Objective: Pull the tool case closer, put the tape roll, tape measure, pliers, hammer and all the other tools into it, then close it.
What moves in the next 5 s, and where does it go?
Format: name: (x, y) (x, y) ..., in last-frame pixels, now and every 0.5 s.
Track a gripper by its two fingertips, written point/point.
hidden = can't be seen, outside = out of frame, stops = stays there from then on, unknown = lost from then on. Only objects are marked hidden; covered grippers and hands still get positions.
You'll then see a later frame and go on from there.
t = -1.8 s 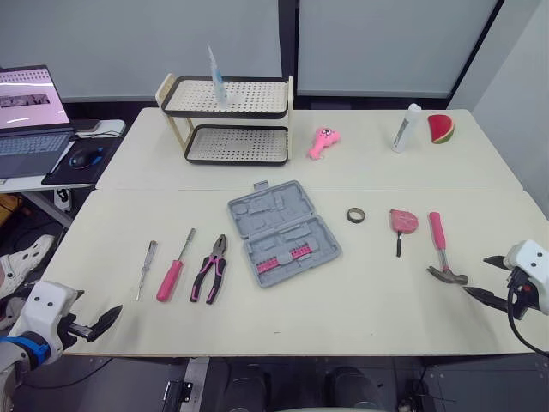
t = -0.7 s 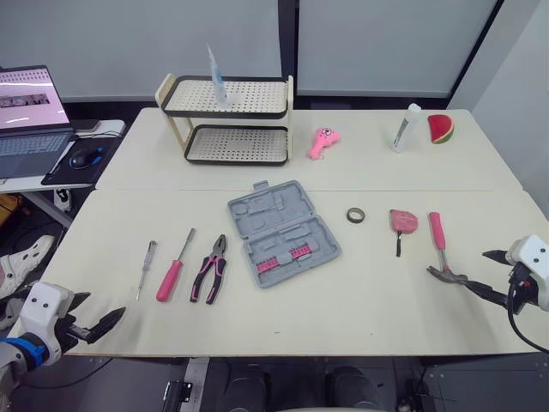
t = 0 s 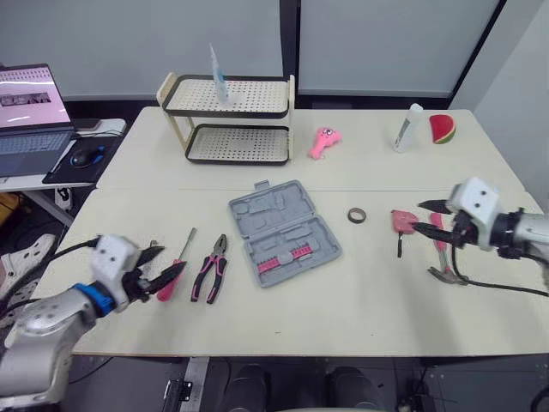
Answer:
gray tool case: (284, 233) (284, 233) (279, 232) (276, 233) (276, 237) (286, 247) (298, 264) (308, 283) (319, 303) (320, 306) (321, 310)
left gripper: (166, 247)/(187, 262) (227, 244)/(230, 245) (235, 240)/(237, 242) (236, 238)/(237, 240) (238, 239)/(239, 241) (244, 249)/(246, 250) (255, 263)/(256, 265) (265, 277)/(267, 278) (275, 290)/(277, 292) (276, 293)/(277, 295) (276, 297)/(278, 298)
right gripper: (418, 205)/(409, 224) (344, 216)/(342, 219) (326, 211)/(325, 214) (316, 214)/(315, 216) (311, 219)/(310, 221) (317, 229)/(316, 231) (331, 247)/(330, 249) (347, 270)/(346, 272) (364, 293)/(363, 294) (365, 296)/(364, 298) (366, 299)/(365, 301)

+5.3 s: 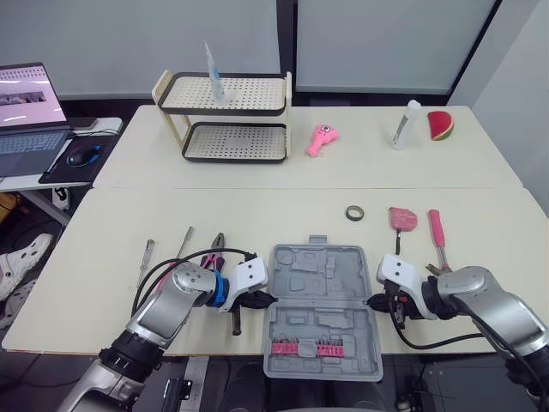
black tape roll: (355, 215) (355, 215) (355, 215) (355, 215) (355, 215) (355, 215) (355, 215) (355, 215) (355, 215) (337, 218) (314, 222)
left gripper: (276, 299)/(278, 300) (271, 296)/(272, 299) (246, 285)/(247, 288) (160, 262)/(168, 266) (103, 299)/(138, 308) (128, 287)/(158, 303) (192, 249)/(214, 279) (234, 227)/(253, 261) (248, 225)/(265, 261) (239, 234)/(255, 271) (224, 245)/(238, 283)
right gripper: (366, 301)/(365, 303) (372, 299)/(371, 301) (393, 289)/(392, 292) (457, 267)/(453, 271) (492, 285)/(472, 298) (476, 261)/(448, 286) (415, 224)/(399, 249) (363, 211)/(355, 227) (351, 210)/(347, 223) (331, 215)/(329, 225) (310, 222)/(307, 229)

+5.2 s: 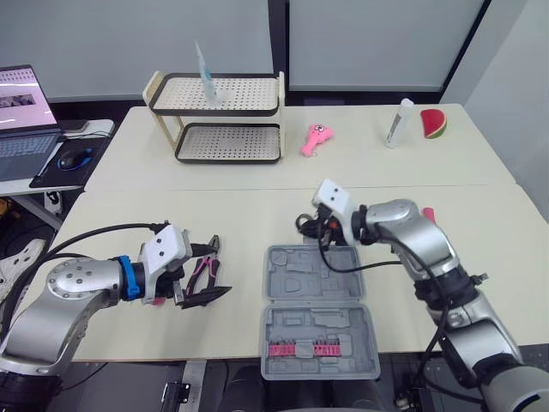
black tape roll: (305, 223) (284, 251) (279, 256) (279, 256) (279, 256) (279, 257) (279, 257) (280, 257) stops
left gripper: (218, 250)/(232, 288) (215, 255)/(227, 295) (216, 255)/(228, 294) (216, 254)/(229, 294) (216, 253)/(229, 293) (216, 253)/(229, 293) (213, 255)/(226, 292) (181, 270)/(200, 300) (142, 288)/(168, 311) (103, 307)/(136, 321) (145, 289)/(174, 309)
right gripper: (302, 225)/(298, 230) (283, 251)/(279, 259) (278, 256)/(275, 263) (274, 254)/(270, 263) (276, 254)/(273, 259) (276, 255)/(274, 259) (277, 253)/(274, 257) (335, 263)/(324, 271) (408, 277)/(386, 289) (480, 290)/(447, 307) (468, 277)/(440, 292)

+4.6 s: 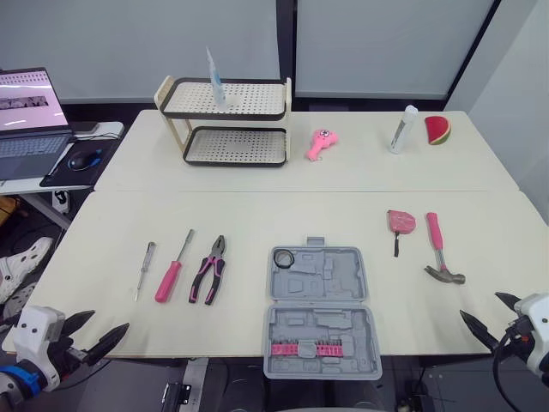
pink tape measure: (401, 221) (401, 221) (401, 221) (401, 221) (401, 221) (401, 221) (399, 240) (400, 254) (401, 267) stops
left gripper: (95, 311)/(130, 324) (157, 283)/(185, 306) (219, 256)/(240, 288) (270, 234)/(285, 274) (278, 236)/(293, 276) (278, 236)/(293, 277) (274, 255)/(286, 298) (275, 264)/(284, 310) (276, 274)/(283, 322) (286, 267)/(293, 316) (292, 258)/(300, 308)
right gripper: (495, 293)/(460, 311) (461, 273)/(435, 287) (428, 253)/(411, 264) (400, 237)/(391, 244) (399, 236)/(389, 242) (396, 238)/(394, 240) (401, 255)/(399, 257) (408, 279)/(403, 282) (414, 303)/(407, 307) (412, 292)/(399, 295) (407, 285)/(401, 285)

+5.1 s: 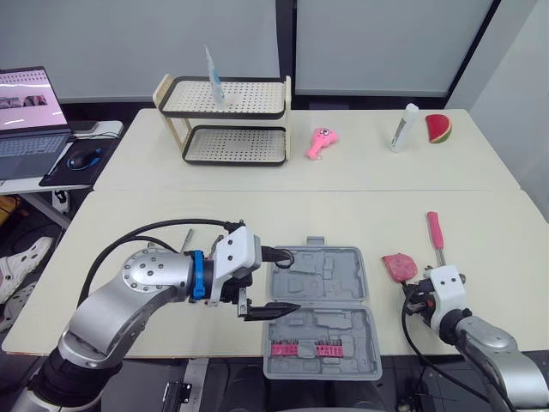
pink tape measure: (400, 268) (401, 272) (406, 292) (405, 311) (403, 319) (403, 319) (403, 319) (403, 319) (402, 318) (400, 315) (394, 271)
left gripper: (293, 257)/(301, 306) (292, 261)/(301, 311) (287, 279)/(292, 331) (287, 288)/(291, 342) (287, 288)/(291, 342) (287, 282)/(290, 335) (291, 277)/(295, 330) (294, 282)/(297, 336) (295, 284)/(298, 339) (293, 283)/(297, 337) (277, 249)/(287, 294)
right gripper: (406, 284)/(402, 284) (406, 289)/(403, 290) (409, 312)/(406, 313) (404, 332)/(400, 333) (401, 341)/(398, 342) (417, 354)/(407, 368) (419, 295)/(419, 339) (403, 298)/(409, 341) (399, 298)/(404, 337) (395, 299)/(399, 331) (391, 252)/(395, 288)

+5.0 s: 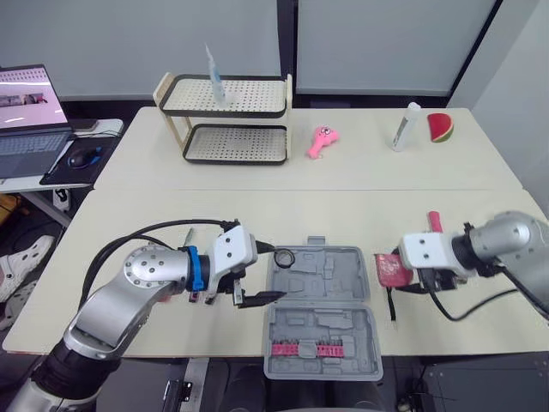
pink tape measure: (394, 271) (356, 264) (352, 262) (347, 261) stops
left gripper: (277, 249)/(287, 294) (281, 248)/(293, 290) (283, 250)/(294, 293) (285, 252)/(296, 296) (286, 253)/(297, 297) (286, 254)/(297, 298) (286, 253)/(297, 297) (286, 252)/(297, 295) (277, 249)/(289, 291) (167, 238)/(192, 264) (105, 297)/(138, 307)
right gripper: (391, 252)/(395, 288) (356, 251)/(359, 276) (352, 250)/(356, 274) (348, 249)/(353, 272) (346, 247)/(350, 267) (345, 245)/(347, 259) (346, 245)/(347, 256) (349, 250)/(349, 261) (344, 251)/(344, 261) (391, 233)/(387, 244) (487, 290)/(469, 300)

